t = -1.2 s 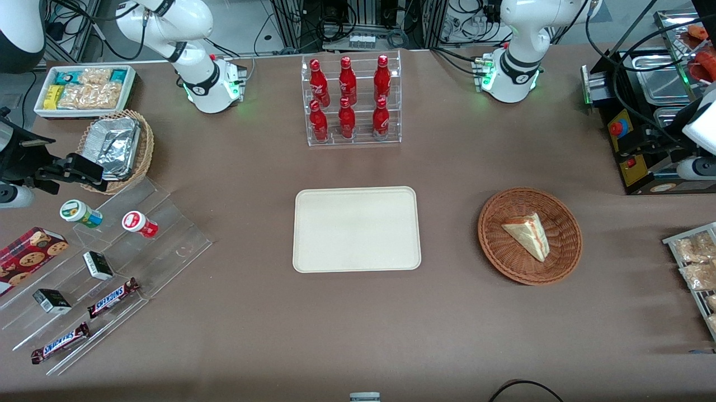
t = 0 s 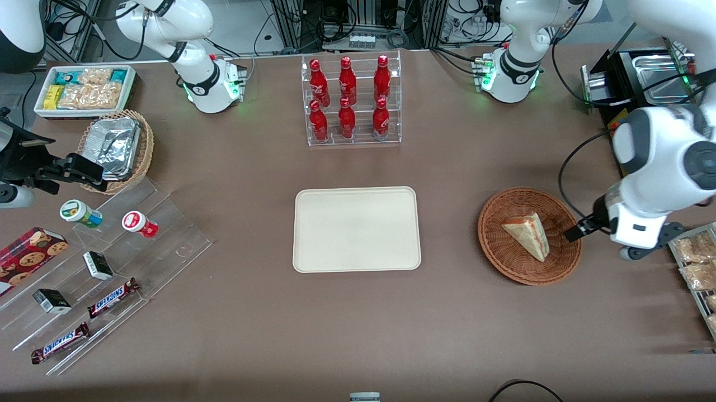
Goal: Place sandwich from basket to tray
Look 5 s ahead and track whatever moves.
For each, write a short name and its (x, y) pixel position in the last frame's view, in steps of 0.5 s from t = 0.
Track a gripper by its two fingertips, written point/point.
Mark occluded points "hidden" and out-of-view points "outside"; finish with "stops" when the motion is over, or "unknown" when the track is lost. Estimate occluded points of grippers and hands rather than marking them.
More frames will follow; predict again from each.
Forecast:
triangular sandwich: (529, 234) (529, 234) (529, 234) (530, 235) (508, 233) (451, 228) (409, 228) (370, 229) (361, 230) stops
gripper: (568, 236)/(597, 219) (545, 238)/(565, 217) (526, 235)/(546, 215) (522, 235)/(538, 218) (523, 222)/(530, 216) (458, 206)/(464, 203) (374, 213)/(380, 212) (360, 214)/(365, 213) (359, 216)/(366, 215) (355, 218)/(385, 215) (454, 208)/(494, 195)

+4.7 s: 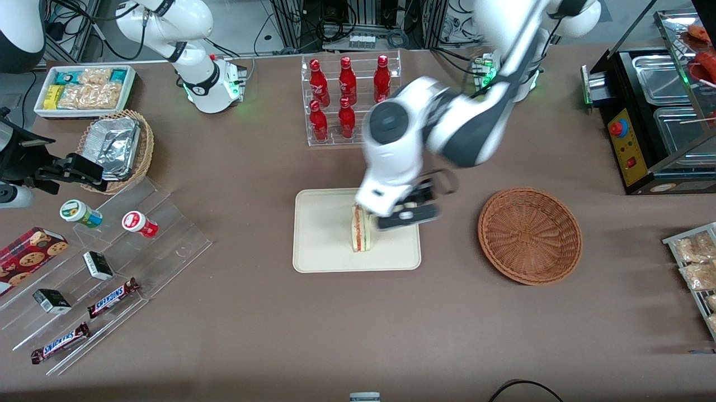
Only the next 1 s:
gripper: (386, 215)/(422, 206) (497, 202)/(540, 191) (568, 165)/(613, 162)

